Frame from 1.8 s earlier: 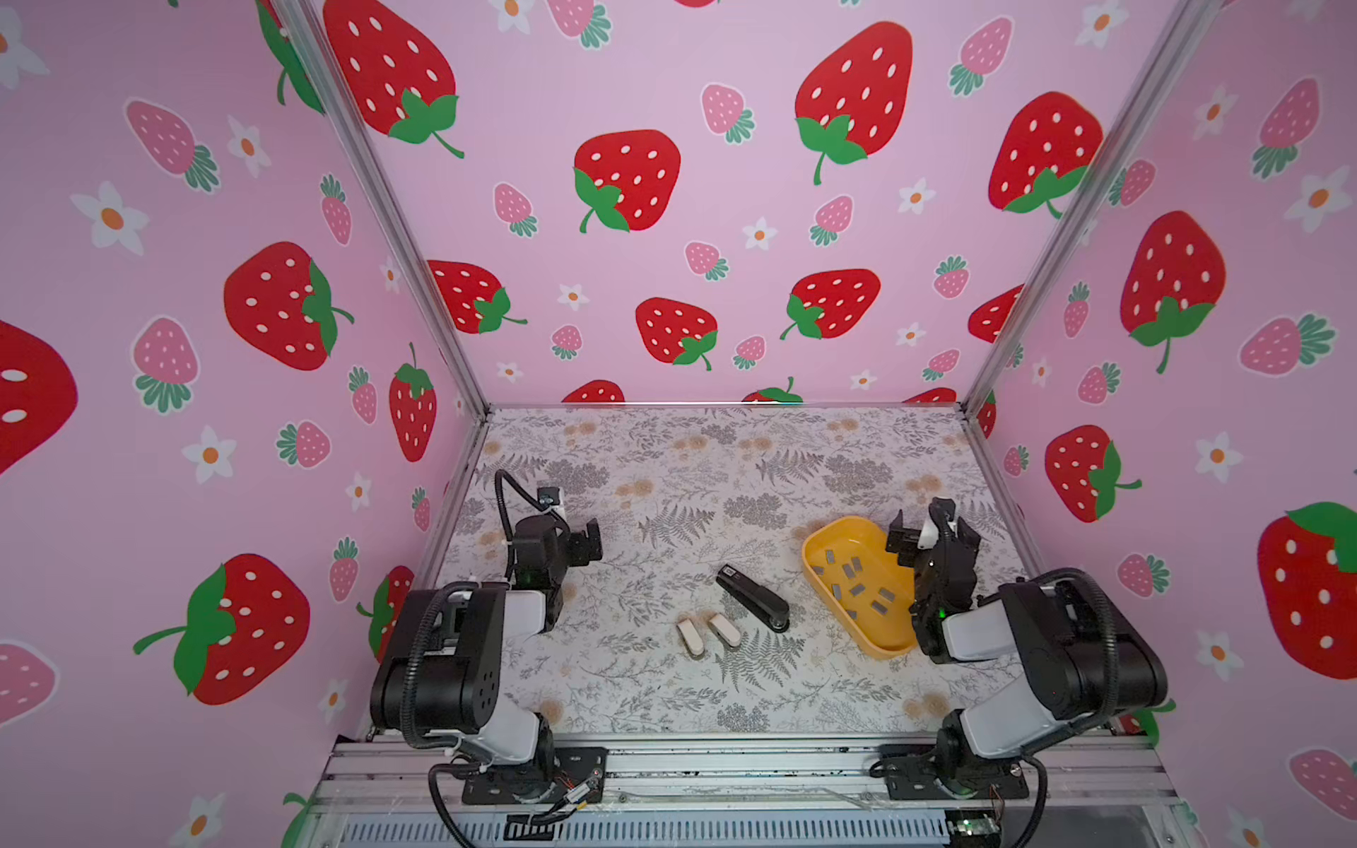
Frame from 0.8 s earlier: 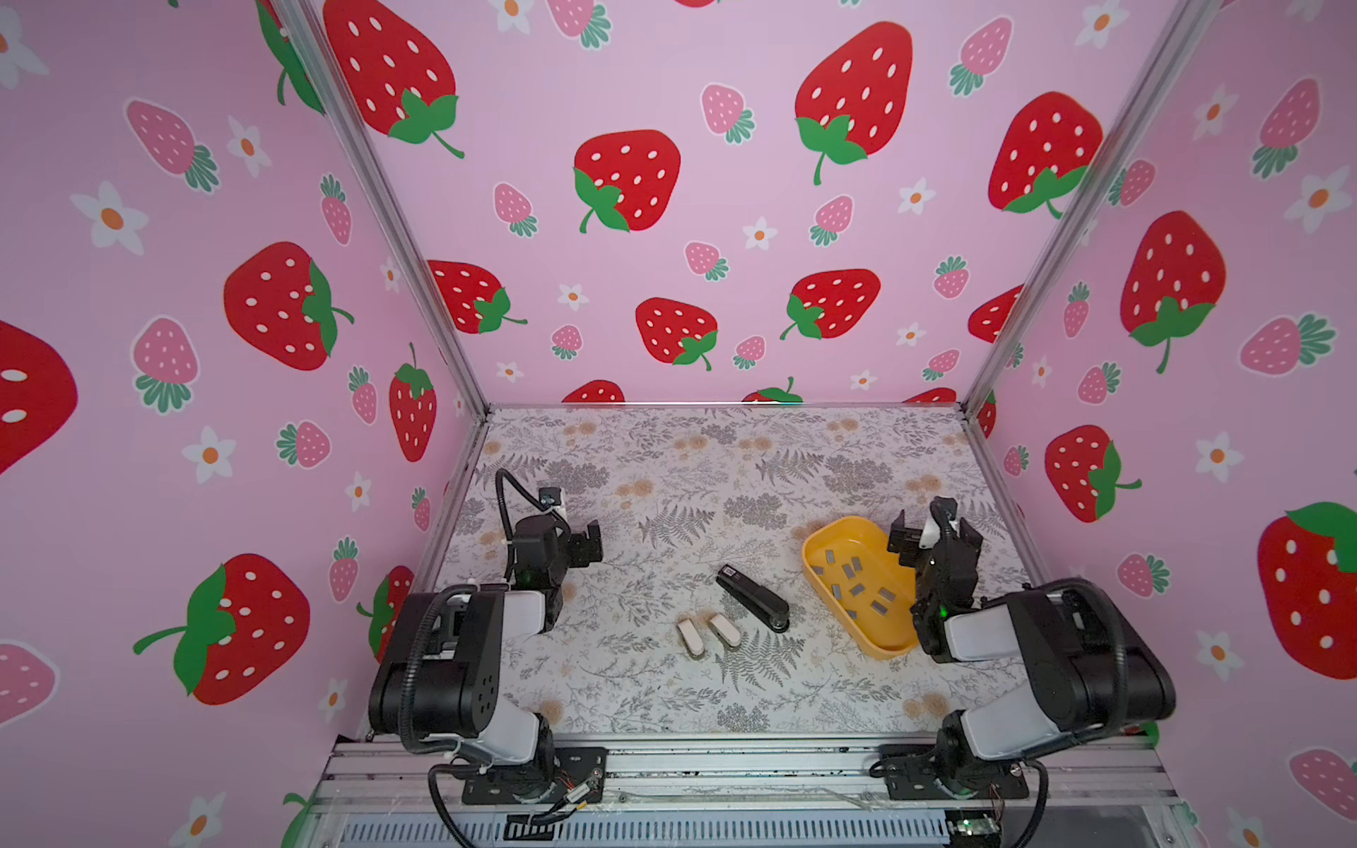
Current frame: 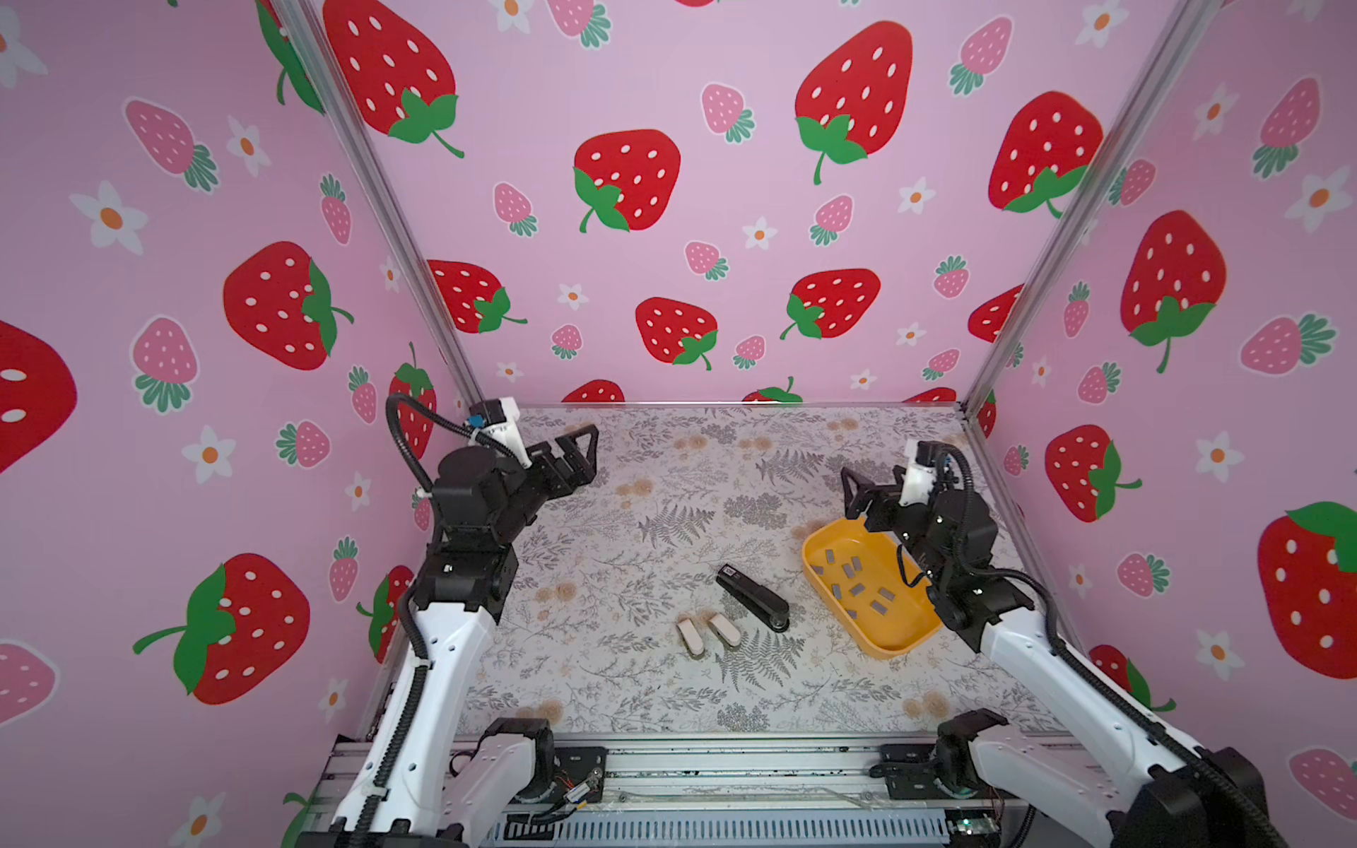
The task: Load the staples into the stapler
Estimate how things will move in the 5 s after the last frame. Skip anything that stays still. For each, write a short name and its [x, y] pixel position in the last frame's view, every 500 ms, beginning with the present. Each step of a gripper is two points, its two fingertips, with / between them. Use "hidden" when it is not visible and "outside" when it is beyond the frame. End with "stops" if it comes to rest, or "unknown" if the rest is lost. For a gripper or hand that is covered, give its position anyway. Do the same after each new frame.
black stapler: [751, 598] [751, 598] [751, 598] [751, 598] [751, 598] [751, 598] [751, 598] [745, 570] [734, 538] stops
robot's left gripper: [551, 442]/[597, 434] [709, 466]/[728, 511] [782, 575]/[769, 614] [791, 585]/[779, 619] [787, 578]/[778, 611] [787, 591]/[779, 615] [787, 592]/[779, 615] [780, 582]/[775, 596] [752, 514]/[753, 531] stops
robot's right gripper: [846, 470]/[894, 469] [842, 511]/[894, 514] [896, 501]/[952, 519] [908, 504]/[963, 525] [898, 505]/[952, 523] [892, 506]/[945, 523] [890, 507]/[943, 523] [894, 509]/[946, 528] [843, 498]/[878, 511] [790, 514]/[808, 513] [771, 531]/[787, 528]

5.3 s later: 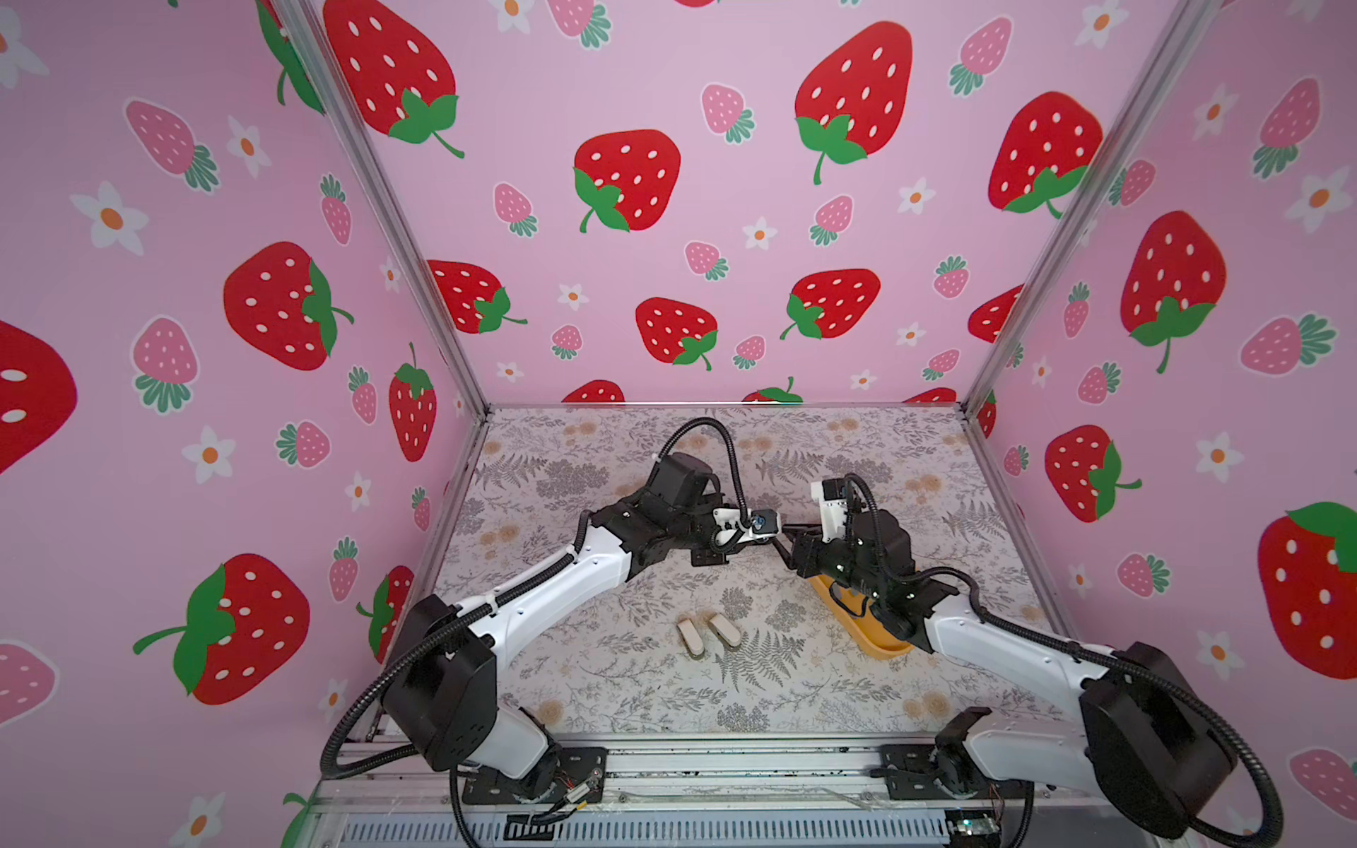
black stapler: [738, 541] [741, 543] [741, 543] [740, 543] [742, 543] [744, 543] [744, 542] [730, 558] [722, 572] stops
robot's left gripper: [751, 517]/[752, 532] [753, 522]/[754, 538] [747, 522]/[748, 538] [744, 520]/[745, 536] [742, 521]/[743, 537] [736, 521]/[737, 537] [733, 521]/[734, 538] [738, 540]/[735, 557] [734, 555]/[729, 572] [731, 560]/[725, 576] [721, 555]/[716, 572]
robot's right gripper: [766, 531]/[781, 529] [759, 537]/[769, 536] [758, 533]/[761, 532] [759, 531]/[762, 531] [758, 532]/[761, 532] [768, 533]/[770, 533] [775, 531]/[781, 533] [791, 518]/[815, 519] [774, 555]/[796, 530] [733, 579]/[744, 550] [716, 582]/[721, 564]

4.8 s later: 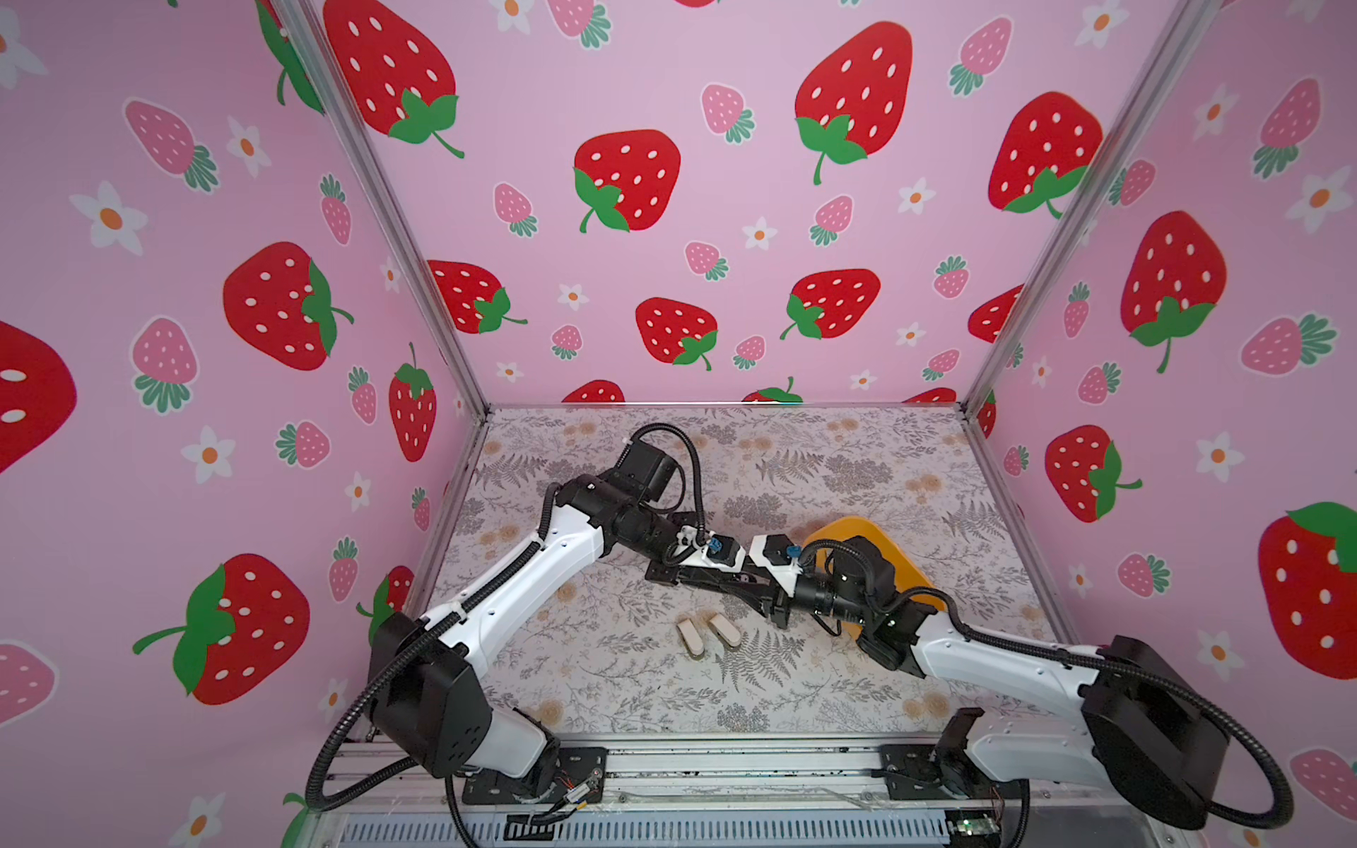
black stapler: [719, 581] [717, 576] [711, 572] [705, 567] [706, 561] [696, 550] [691, 545] [693, 566] [715, 579] [738, 591] [754, 607]
robot's left gripper: [727, 558]/[721, 574] [714, 548]/[709, 565] [713, 546]/[709, 563] [711, 542]/[707, 560] [695, 531]/[693, 548] [668, 505]/[668, 523] [644, 488]/[646, 508] [616, 458]/[628, 488] [607, 442]/[623, 473] [678, 495]/[681, 530] [723, 549]/[718, 580]
robot's right gripper: [721, 583]/[728, 562] [712, 578]/[718, 561] [706, 578]/[713, 560] [706, 579]/[713, 561] [709, 573]/[717, 554] [710, 564]/[719, 545] [715, 560]/[724, 541] [725, 571]/[734, 553] [731, 582]/[741, 567] [768, 588]/[783, 578] [781, 622]/[796, 613]

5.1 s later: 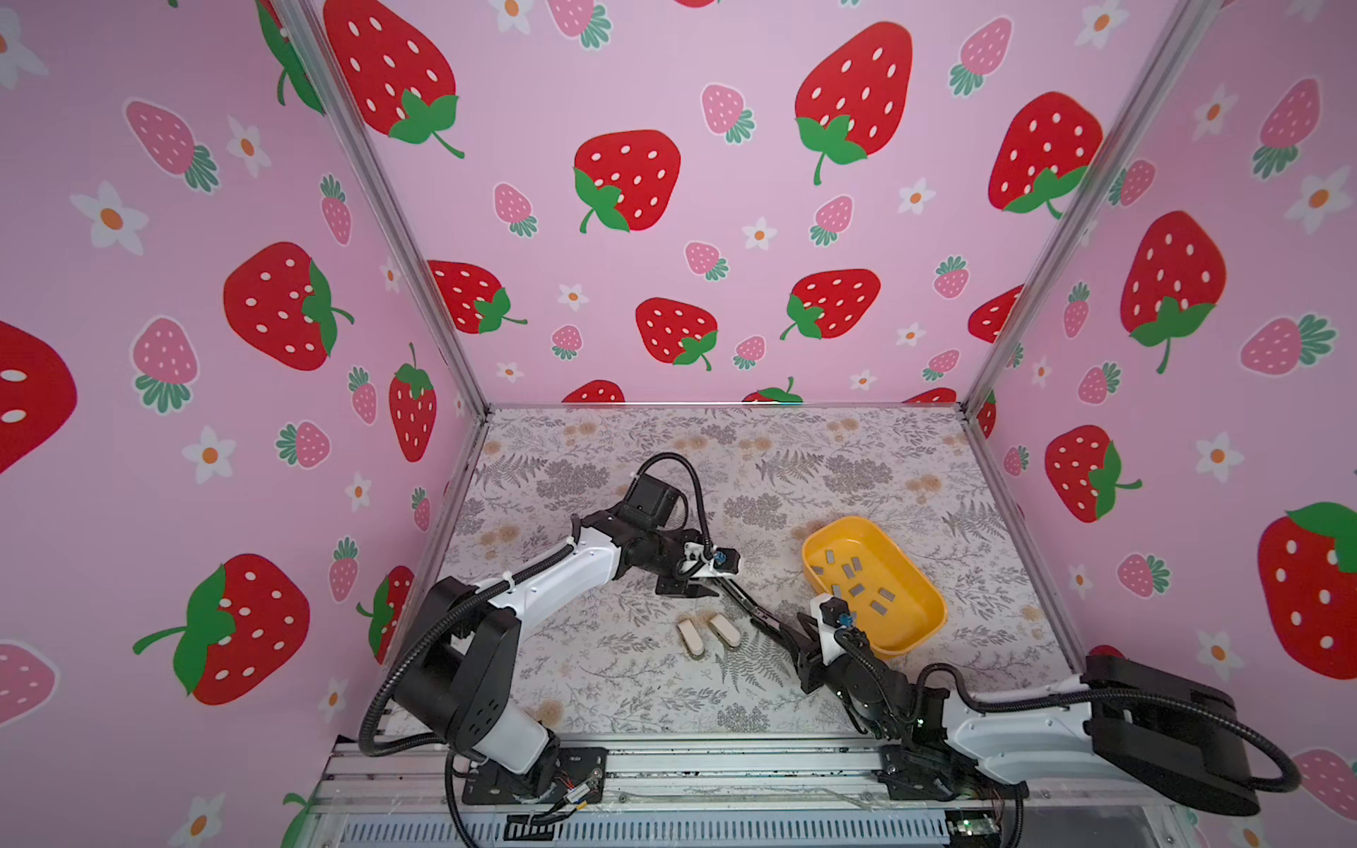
robot's left gripper: [723, 555]/[718, 584] [726, 556]/[723, 582] [729, 545]/[725, 572] [745, 562]/[737, 593] [753, 629]/[736, 653] [751, 627]/[734, 652] [749, 620]/[734, 644] [747, 621]/[734, 641] [745, 625]/[736, 638] [751, 623]/[745, 633] [763, 553]/[762, 566]
robot's right gripper: [782, 625]/[797, 617] [781, 639]/[801, 629] [764, 635]/[799, 618] [822, 521]/[873, 517] [844, 526]/[899, 525] [833, 535]/[887, 533] [827, 533]/[879, 529] [823, 536]/[875, 531] [825, 535]/[876, 532] [827, 531]/[879, 531] [822, 528]/[865, 524]

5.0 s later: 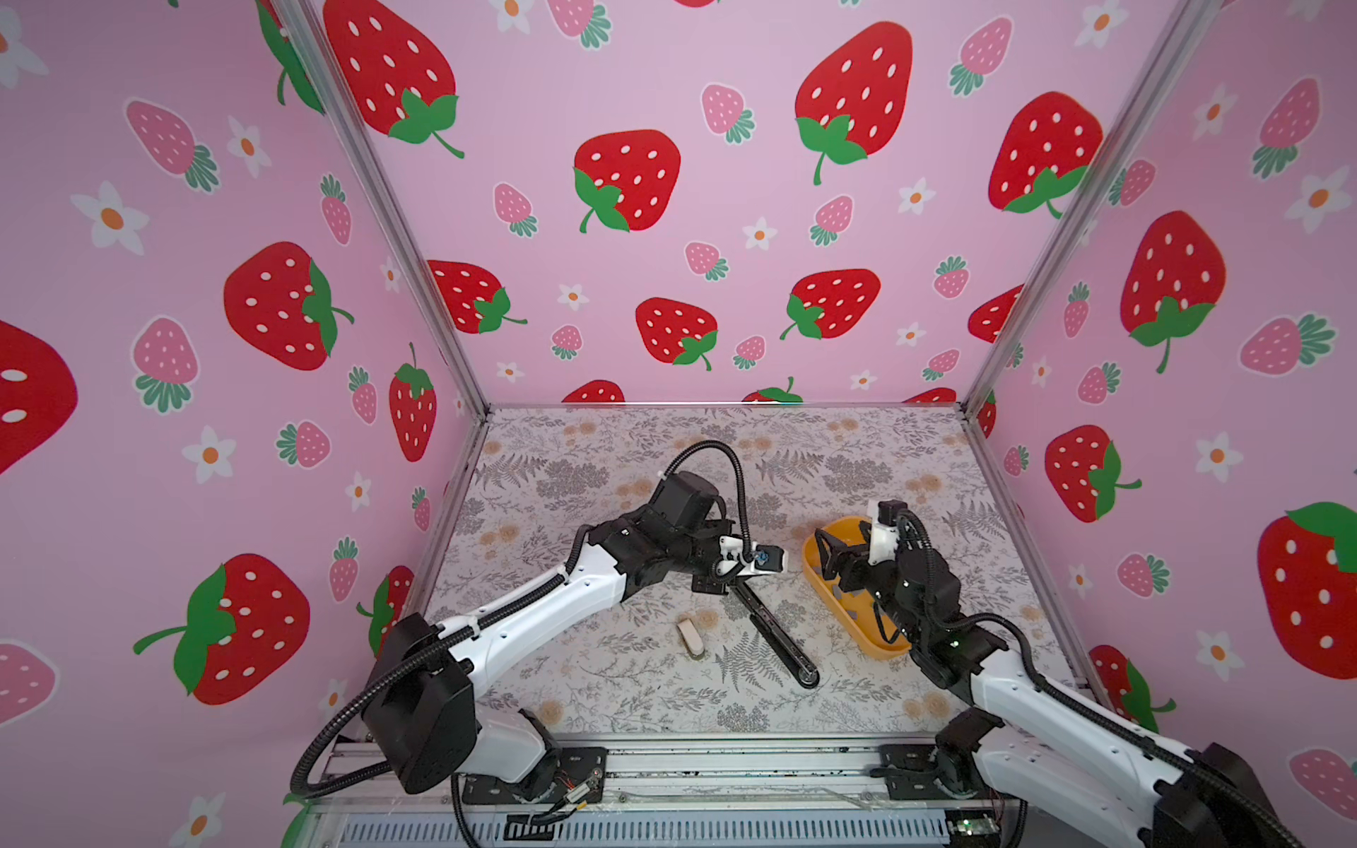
small white stapler: hidden [763, 541] [767, 546] [770, 557] [769, 560] [767, 561] [762, 552] [758, 553] [755, 573] [762, 580] [763, 583]
robot's left gripper: [763, 551]/[762, 564] [758, 531]/[759, 544] [764, 537]/[764, 550] [765, 543]/[765, 556] [765, 548]/[764, 562] [764, 548]/[764, 561] [764, 540]/[764, 553] [764, 540]/[764, 554] [768, 568]/[766, 582] [770, 579]/[767, 593] [771, 583]/[768, 597]
robot's right gripper: [818, 530]/[859, 524] [777, 549]/[807, 531] [781, 548]/[808, 526] [774, 553]/[796, 535] [775, 549]/[794, 536] [774, 546]/[795, 533] [772, 546]/[794, 535] [795, 572]/[824, 544] [768, 593]/[791, 549] [745, 608]/[756, 573] [745, 603]/[750, 585]

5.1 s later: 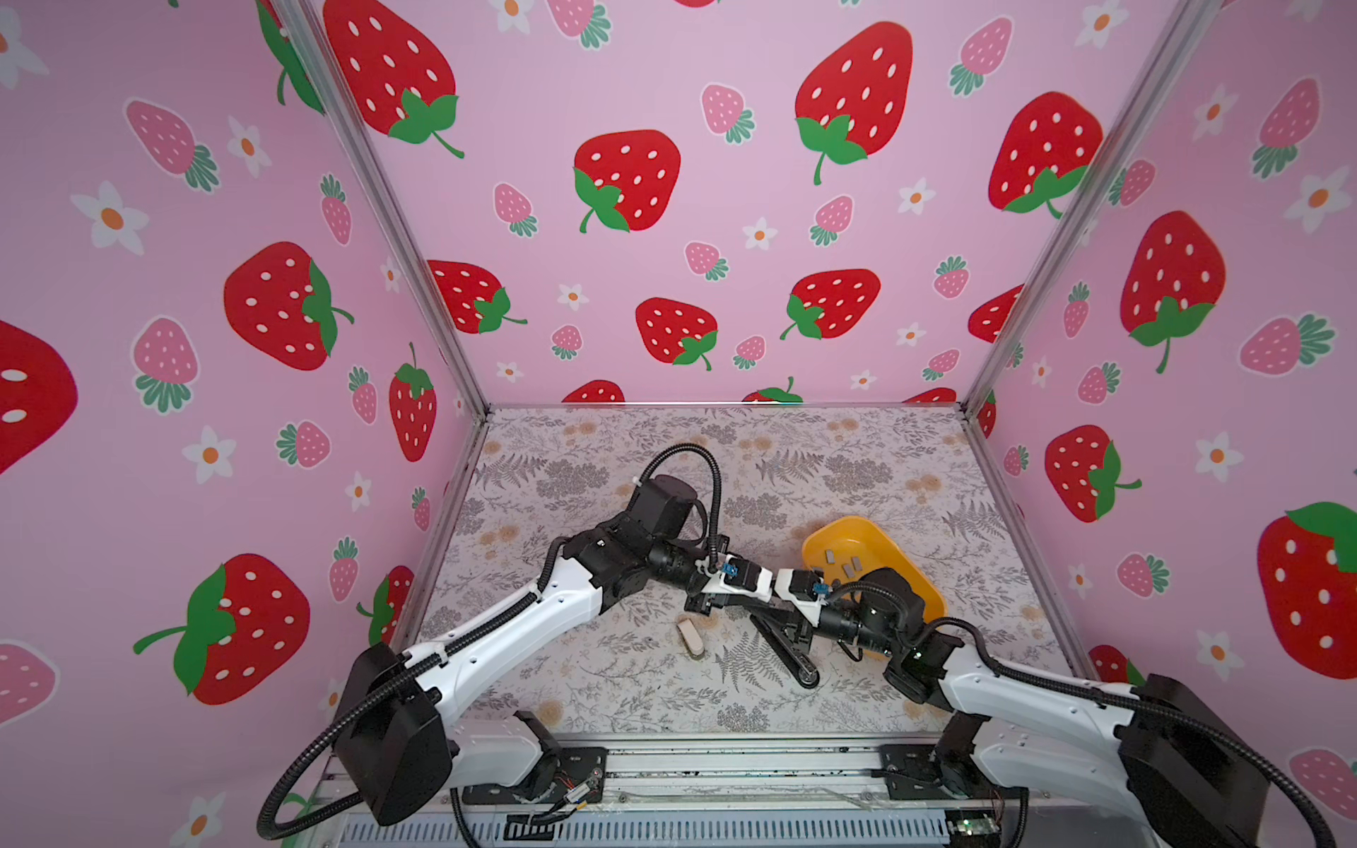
small white stapler: [763, 583] [753, 585] [742, 588] [734, 589] hidden hidden hidden hidden [702, 594] hidden hidden
robot's left gripper: [771, 583]/[768, 597] [749, 516]/[752, 542] [706, 481]/[715, 507] [684, 465]/[696, 488] [680, 462]/[691, 484] [665, 454]/[679, 474] [662, 451]/[676, 471] [663, 452]/[676, 472] [665, 453]/[679, 475] [728, 527]/[729, 559] [722, 616]/[709, 641]
robot's right gripper: [745, 602]/[750, 584] [744, 560]/[754, 549] [737, 551]/[749, 544] [734, 629]/[746, 620] [730, 639]/[741, 630] [701, 618]/[712, 611] [692, 599]/[703, 592] [692, 600]/[711, 590] [704, 555]/[727, 545] [828, 482]/[854, 483] [843, 504]/[869, 506]

